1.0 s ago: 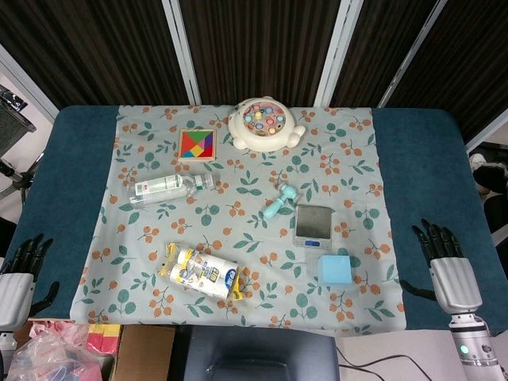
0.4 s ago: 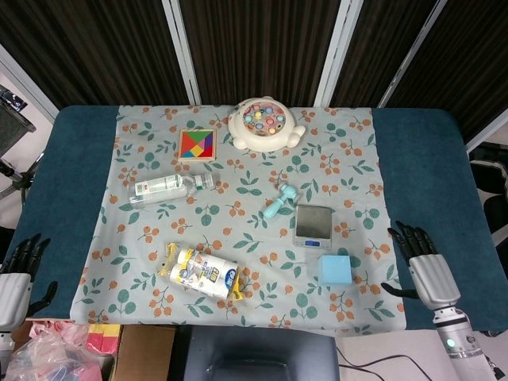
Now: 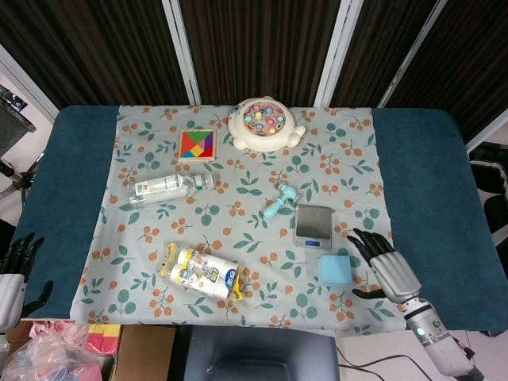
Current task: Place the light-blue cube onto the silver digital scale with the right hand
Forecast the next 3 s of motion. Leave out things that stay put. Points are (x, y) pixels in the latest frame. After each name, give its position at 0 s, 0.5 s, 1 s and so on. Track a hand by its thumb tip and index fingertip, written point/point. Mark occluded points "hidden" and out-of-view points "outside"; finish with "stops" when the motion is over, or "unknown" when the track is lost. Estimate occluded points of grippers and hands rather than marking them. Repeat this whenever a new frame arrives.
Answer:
light-blue cube: (335, 271) (335, 271) (337, 251) (333, 220) (322, 214) (315, 214) (314, 214)
right hand: (353, 291)/(348, 237) (333, 288)/(324, 240) (333, 266)/(333, 234) (328, 235)/(331, 204) (324, 232)/(325, 194) (346, 242)/(348, 189) (401, 257)/(419, 203)

